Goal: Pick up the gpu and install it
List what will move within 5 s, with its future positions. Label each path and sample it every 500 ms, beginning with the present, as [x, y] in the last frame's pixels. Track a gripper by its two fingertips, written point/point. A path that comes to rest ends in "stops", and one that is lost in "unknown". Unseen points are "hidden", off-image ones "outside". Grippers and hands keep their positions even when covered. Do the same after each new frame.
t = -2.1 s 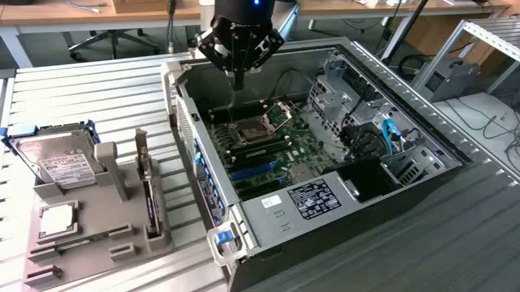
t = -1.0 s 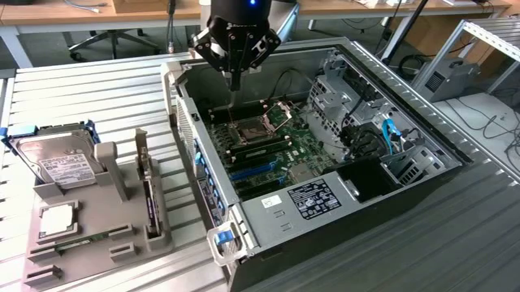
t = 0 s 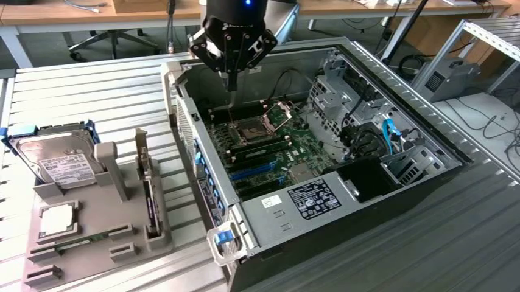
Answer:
gripper: [230, 88]/[230, 88] [229, 89]/[229, 89] [228, 89]/[227, 89] [226, 89]/[226, 89] [225, 89]/[225, 89] [224, 90]/[224, 90] [223, 90]/[222, 90] stops

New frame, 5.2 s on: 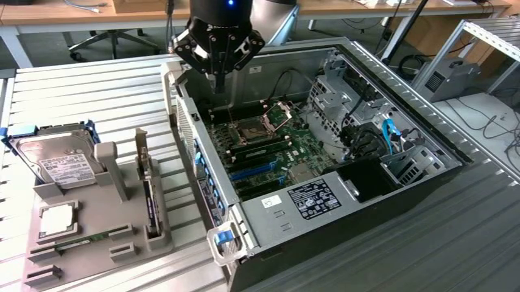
gripper: [218, 90]/[218, 91] [218, 91]/[217, 91] [217, 91]/[216, 91] [215, 91]/[215, 91] [214, 91]/[214, 91] [213, 91]/[213, 91] [212, 91]/[212, 92] [211, 92]/[211, 92] stops

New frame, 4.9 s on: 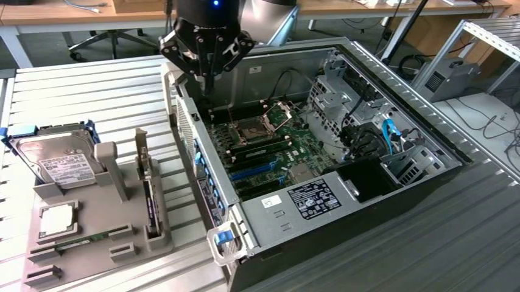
gripper: [208, 92]/[208, 92] [207, 92]/[207, 92] [206, 93]/[206, 93] [205, 93]/[205, 93] [204, 93]/[203, 93] [202, 93]/[202, 93] [201, 93]/[200, 94] [191, 95]/[191, 95] [187, 96]/[187, 96] stops

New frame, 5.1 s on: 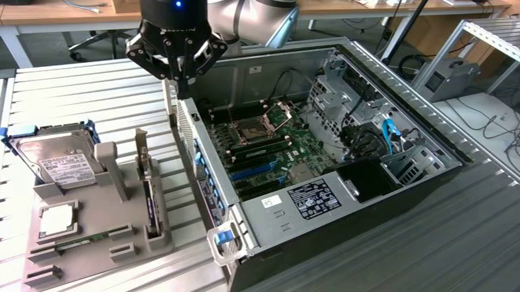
gripper: [183, 97]/[183, 97] [181, 97]/[180, 97] [178, 97]/[178, 97] [176, 98]/[176, 98] [175, 98]/[174, 98] [173, 98]/[172, 98] [171, 99]/[171, 99] [169, 99]/[169, 99] [165, 100]/[164, 100] [162, 100]/[161, 100] [159, 101]/[159, 101]

